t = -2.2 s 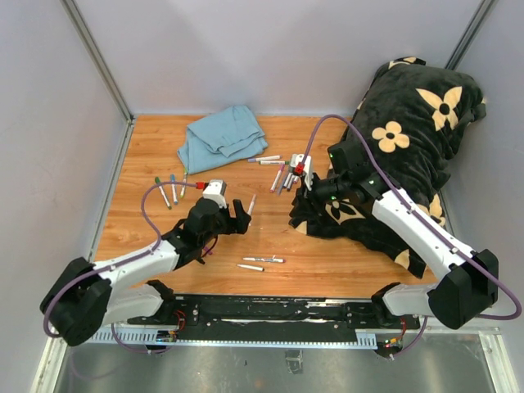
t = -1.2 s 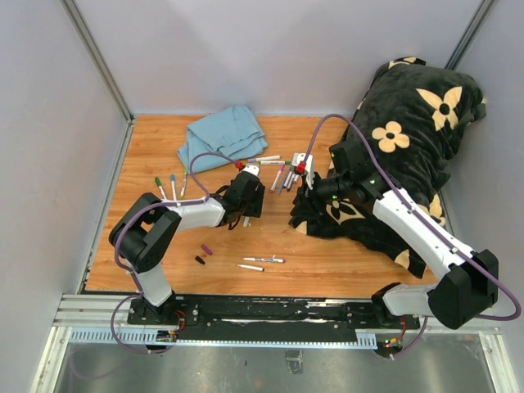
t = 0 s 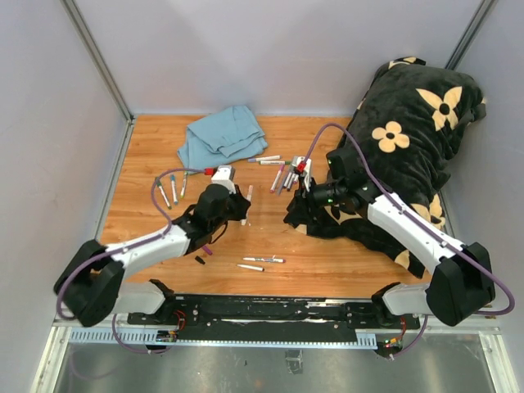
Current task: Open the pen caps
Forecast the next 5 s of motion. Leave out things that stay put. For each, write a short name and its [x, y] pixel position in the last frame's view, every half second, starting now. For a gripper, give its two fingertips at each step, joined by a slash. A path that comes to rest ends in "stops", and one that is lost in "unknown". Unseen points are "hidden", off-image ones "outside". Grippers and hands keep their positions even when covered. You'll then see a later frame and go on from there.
white pen with peach tip: [247, 205] [261, 212] [266, 209] [270, 207] [270, 210] [274, 217] stops
peach pen cap: [251, 189] [262, 194] [265, 192] [269, 191] [266, 194] [268, 203] stops
robot's left gripper: [247, 202]/[249, 202] [261, 211]/[263, 211] [268, 208]/[269, 208] [271, 207]/[272, 207] [258, 207]/[268, 212] [233, 210]/[246, 220] [241, 220]/[257, 229] [247, 215]/[260, 223] [258, 214]/[269, 219] [269, 203]/[277, 207] [276, 205]/[276, 206]
robot's right gripper: [284, 220]/[287, 210] [275, 224]/[279, 211] [270, 225]/[273, 214] [266, 230]/[267, 225] [268, 230]/[268, 227] [275, 234]/[275, 232] [277, 236]/[276, 233] stops

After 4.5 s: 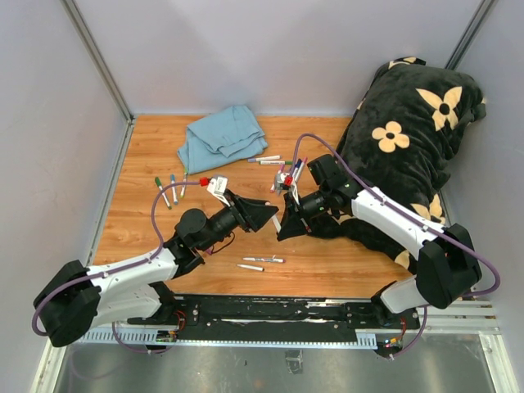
white pen with peach tip: [275, 220] [276, 221] [274, 223] [273, 230] [271, 235] [269, 239] [269, 246] [267, 250] stops
peach pen cap: [269, 206] [269, 206] [265, 207] hidden hidden hidden hidden hidden hidden hidden [214, 246]
robot's left gripper: [270, 203]/[277, 207] [276, 205]/[276, 206] [276, 207]/[276, 208] [232, 177]/[233, 177] [219, 208]/[220, 208] [210, 234]/[211, 233] [210, 236]/[211, 235] [210, 240]/[211, 239] [210, 244]/[211, 243] stops
robot's right gripper: [277, 237]/[277, 235] [278, 239]/[277, 234] [273, 232]/[272, 230] [268, 238]/[268, 236] [268, 238]/[269, 236] [269, 242]/[270, 240] [268, 251]/[268, 247] [267, 255]/[268, 250] [267, 255]/[268, 250] [267, 253]/[268, 246] [266, 247]/[267, 240]

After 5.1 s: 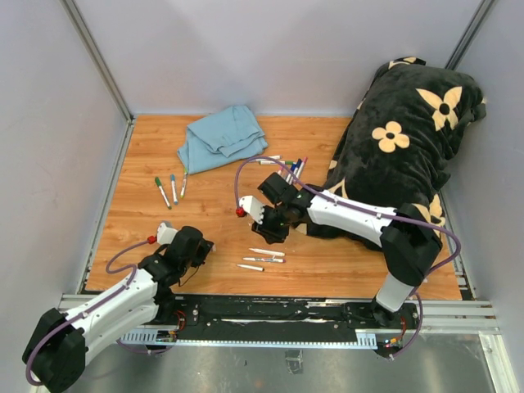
robot's left gripper: [208, 247]/[211, 242] [207, 244]/[212, 237] [204, 240]/[210, 236] [203, 245]/[210, 242] [207, 248]/[213, 245] [209, 245]/[211, 243] [210, 244]/[213, 241] [211, 228]/[220, 221] [225, 199]/[249, 202] [253, 148]/[278, 156] [268, 151]/[280, 155]
robot's right gripper: [268, 243]/[269, 235] [271, 234]/[272, 226] [272, 231]/[274, 224] [275, 228]/[277, 220] [275, 227]/[277, 220] [275, 227]/[277, 219] [276, 226]/[277, 219] [282, 219]/[284, 211] [292, 207]/[295, 198] [306, 196]/[311, 187] [316, 191]/[321, 182]

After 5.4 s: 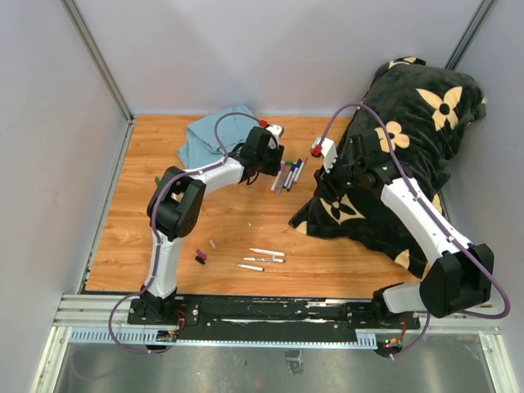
white pen with pink tip: [277, 179] [277, 179] [274, 179] [260, 188] [249, 201] [256, 201] [266, 199] [273, 199] [276, 202] [277, 205] [280, 210]
pink pen cap: [282, 168] hidden hidden hidden [252, 188] [256, 185] [263, 182] [270, 183] [272, 187] [272, 192] [273, 197]
robot's left gripper: [271, 165]/[281, 168] [273, 171]/[281, 175] [273, 176]/[278, 178] [258, 190]/[260, 190] [247, 203]/[249, 203] [257, 201]/[259, 202] [267, 200]/[269, 201] [276, 200]/[277, 200] [268, 199]/[275, 202] [256, 201]/[266, 210] [255, 214]/[265, 225]
robot's right gripper: [315, 194]/[320, 185] [315, 194]/[319, 186] [314, 194]/[319, 186] [310, 196]/[315, 187] [299, 205]/[304, 196] [282, 214]/[286, 201] [273, 222]/[276, 209] [273, 220]/[275, 211] [275, 219]/[276, 217] [280, 222]/[280, 220] [283, 225]/[283, 222]

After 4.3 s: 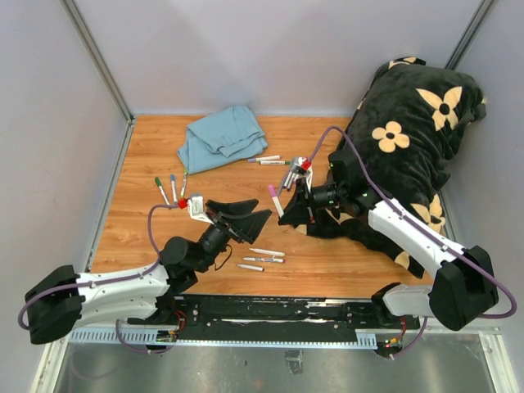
white pen with pink tip: [277, 204] [279, 209] [280, 211] [280, 211] [280, 211] [280, 212] [280, 212] [280, 212] [281, 220] [273, 222] [263, 217]
pink pen cap: [272, 190] [273, 195] [273, 198] [273, 199] [273, 199] hidden hidden hidden hidden hidden [244, 207]
robot's left gripper: [257, 200]/[269, 208] [256, 211]/[265, 222] [254, 218]/[264, 228] [254, 218]/[263, 228] [257, 217]/[265, 226] [265, 216]/[273, 221] [267, 194]/[276, 197] [277, 196]/[279, 196] [275, 201]/[277, 202] [265, 203]/[266, 203] [245, 196]/[247, 197]
robot's right gripper: [278, 221]/[278, 218] [283, 224]/[283, 222] [283, 226]/[283, 223] [283, 226]/[283, 224] [283, 226]/[283, 224] [283, 226]/[283, 224] [283, 227]/[283, 225] [283, 229]/[283, 226] [280, 226]/[279, 218] [273, 226]/[273, 225] [262, 217]/[262, 216]

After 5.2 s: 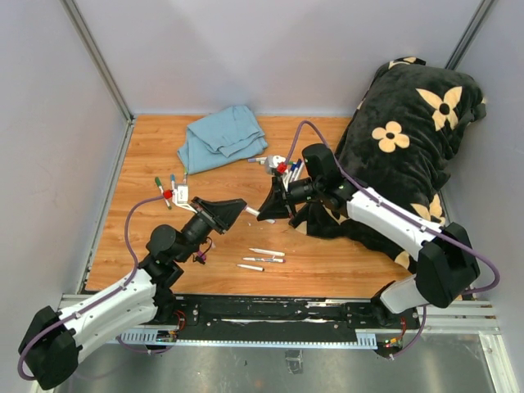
white pen with pink tip: [258, 214] [264, 219] [271, 224] [276, 230] [277, 236] [274, 243] [274, 246] stops
pink pen cap: [244, 207] [231, 201] [218, 195] [208, 190] hidden hidden hidden [221, 228] [224, 217] [227, 205] [228, 201]
robot's left gripper: [241, 198]/[242, 198] [239, 195]/[240, 195] [191, 152]/[192, 151] [208, 195]/[210, 193] [220, 227]/[222, 225] [217, 233]/[219, 230] [215, 235]/[217, 233] [212, 237]/[216, 232] [212, 227]/[223, 217] [220, 188]/[234, 185] [234, 185]/[239, 185]
robot's right gripper: [259, 217]/[258, 216] [257, 215]/[257, 213] [268, 239]/[268, 237] [277, 232]/[277, 230] [277, 239]/[278, 237] [273, 246]/[274, 243] [273, 249]/[274, 244] [273, 246]/[274, 241] [276, 233]/[277, 226] [280, 224]/[281, 217] [281, 222]/[283, 215]

